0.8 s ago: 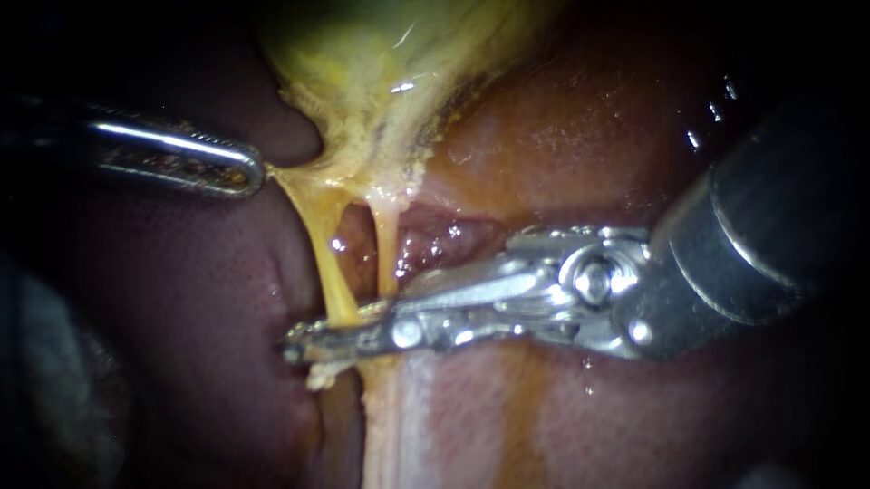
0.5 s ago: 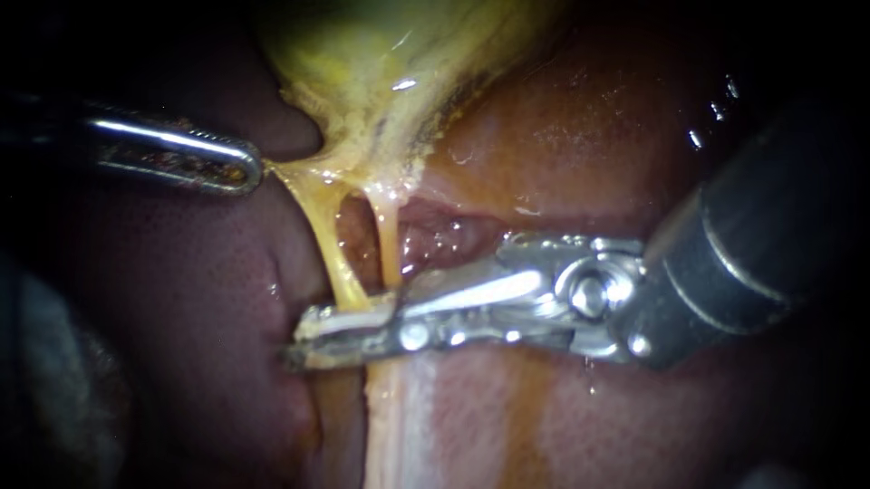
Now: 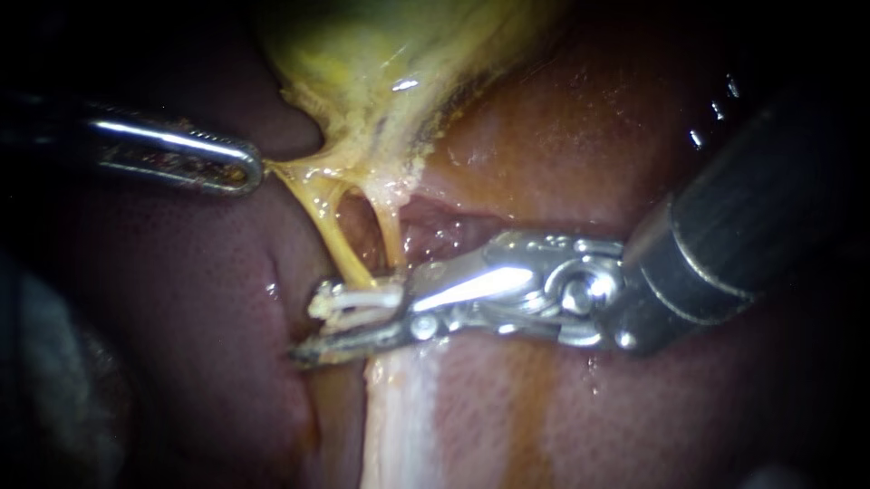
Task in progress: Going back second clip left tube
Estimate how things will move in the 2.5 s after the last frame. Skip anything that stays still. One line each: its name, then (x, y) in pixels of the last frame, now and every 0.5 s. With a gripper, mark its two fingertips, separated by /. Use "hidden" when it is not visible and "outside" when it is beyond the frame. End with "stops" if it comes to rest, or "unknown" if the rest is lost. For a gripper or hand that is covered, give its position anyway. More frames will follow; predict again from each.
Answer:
white surgical clip: (353, 306) (366, 307) (367, 306) (365, 305) (372, 309) (381, 314)
left gripper: (261, 163)/(258, 175) (262, 164)/(259, 176) (261, 164)/(259, 177) (260, 163)/(257, 175) (275, 170)/(272, 182) (291, 177)/(287, 189)
right gripper: (319, 291)/(294, 357) (343, 276)/(326, 356) (394, 261)/(373, 349) (453, 247)/(444, 338) (491, 238)/(489, 333) (517, 232)/(518, 330)

